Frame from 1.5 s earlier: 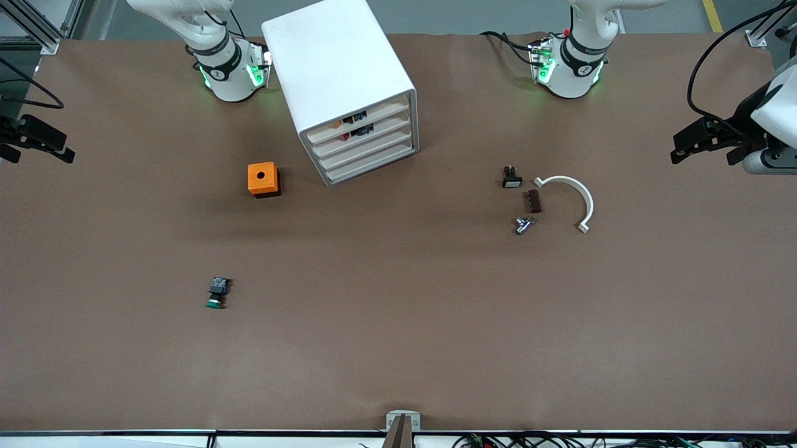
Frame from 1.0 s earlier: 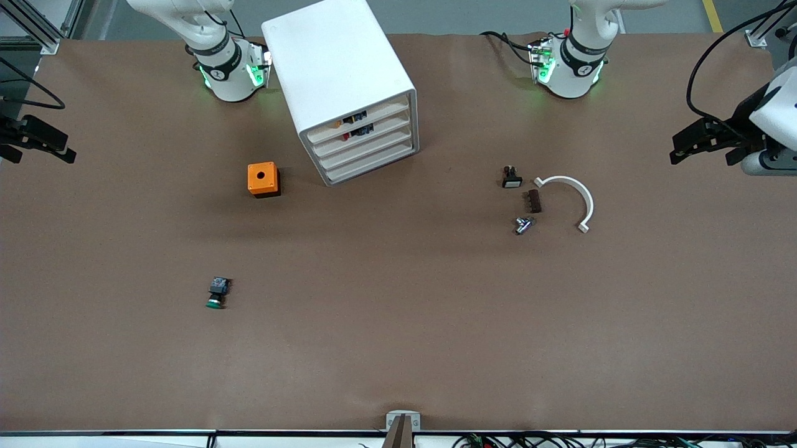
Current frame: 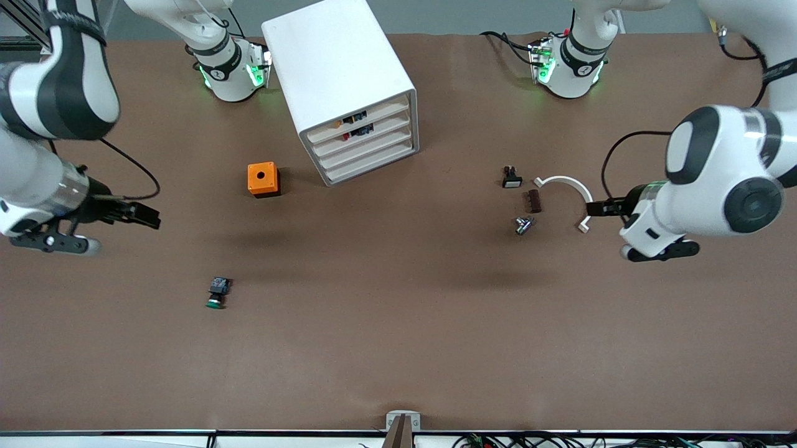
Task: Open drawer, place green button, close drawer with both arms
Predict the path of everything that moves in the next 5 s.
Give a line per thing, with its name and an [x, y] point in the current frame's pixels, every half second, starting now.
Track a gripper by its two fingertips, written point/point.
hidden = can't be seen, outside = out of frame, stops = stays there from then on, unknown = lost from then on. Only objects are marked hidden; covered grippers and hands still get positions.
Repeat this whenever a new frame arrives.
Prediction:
green push button: [218, 292] [218, 292] [218, 292] [218, 292] [217, 292] [219, 291] [224, 286] [233, 269] [243, 243] [260, 216] [284, 186]
robot's left gripper: [592, 207]/[632, 202] [538, 212]/[573, 197] [472, 198]/[497, 170] [433, 193]/[449, 162] [415, 180]/[422, 152] [411, 170]/[413, 155] [401, 159]/[403, 145] [394, 147]/[395, 134] [391, 136]/[392, 130] [391, 134]/[391, 130] [395, 143]/[395, 139]
robot's right gripper: [115, 220]/[156, 225] [168, 258]/[201, 266] [190, 274]/[220, 284] [198, 278]/[226, 288] [208, 281]/[223, 286] [211, 281]/[223, 285] [220, 273]/[232, 279] [232, 255]/[244, 263] [238, 226]/[250, 236] [261, 197]/[272, 209] [289, 167]/[300, 181]

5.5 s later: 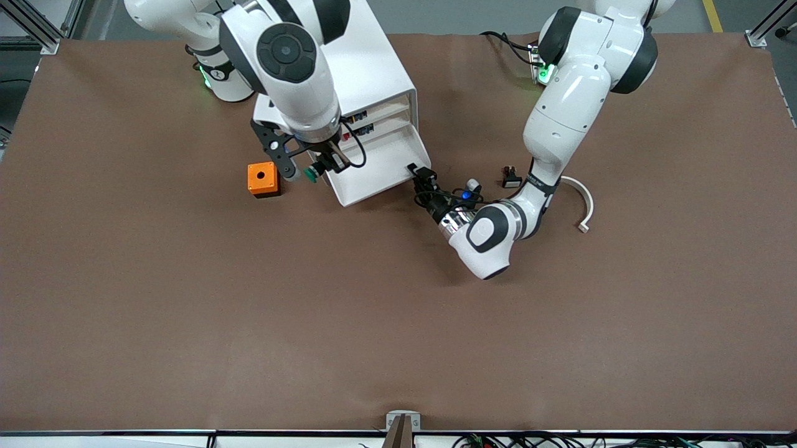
green push button: [320, 167] [349, 168] [365, 177] [378, 185] stops
robot's left gripper: [408, 167]/[408, 163] [415, 179]/[416, 174] [417, 194]/[419, 178] [424, 227]/[438, 198] [439, 246]/[458, 217] [447, 265]/[469, 239] [453, 272]/[479, 250] [436, 268]/[466, 249] [423, 258]/[452, 240] [404, 232]/[432, 215] [382, 212]/[411, 198]
robot's right gripper: [325, 150]/[335, 164] [356, 153]/[363, 167] [375, 163]/[382, 176] [381, 173]/[388, 185] [382, 170]/[389, 181] [377, 164]/[389, 185] [333, 176]/[353, 207] [238, 195]/[266, 223] [152, 196]/[189, 215] [74, 187]/[118, 193] [34, 167]/[86, 170]

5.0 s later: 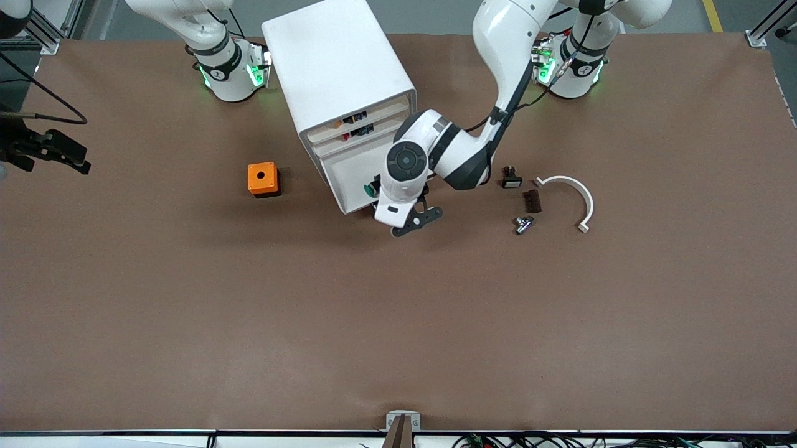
green push button: [380, 183] [377, 179] [371, 168] [363, 155] hidden [359, 147] stops
white drawer: [370, 156] [367, 152] [362, 141] [354, 127] [350, 119] stops
robot's left gripper: [382, 212]/[412, 198] [375, 200]/[404, 186] [370, 191]/[399, 176] [364, 176]/[391, 161] [355, 162]/[382, 146] [356, 164]/[382, 147] [357, 181]/[383, 162] [400, 218]/[429, 196] [482, 216]/[517, 197] [550, 197]/[591, 184] [610, 178]/[654, 170]

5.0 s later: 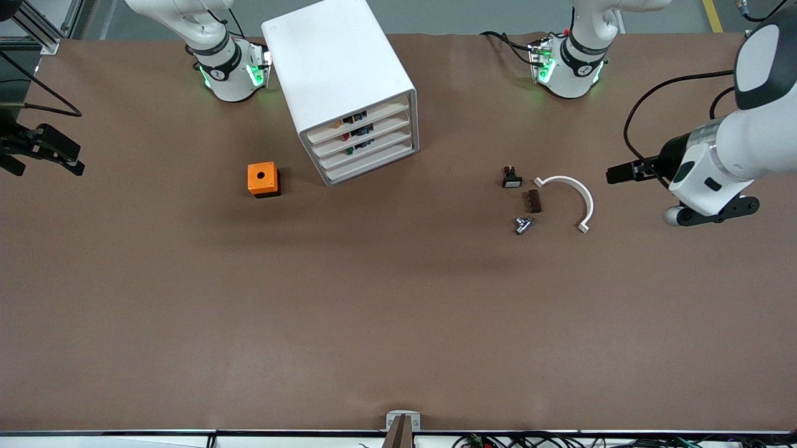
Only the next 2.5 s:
robot's left gripper: [610, 178]/[653, 170] [643, 161]/[688, 158] [654, 165]/[701, 163] [674, 156]/[723, 154] stops

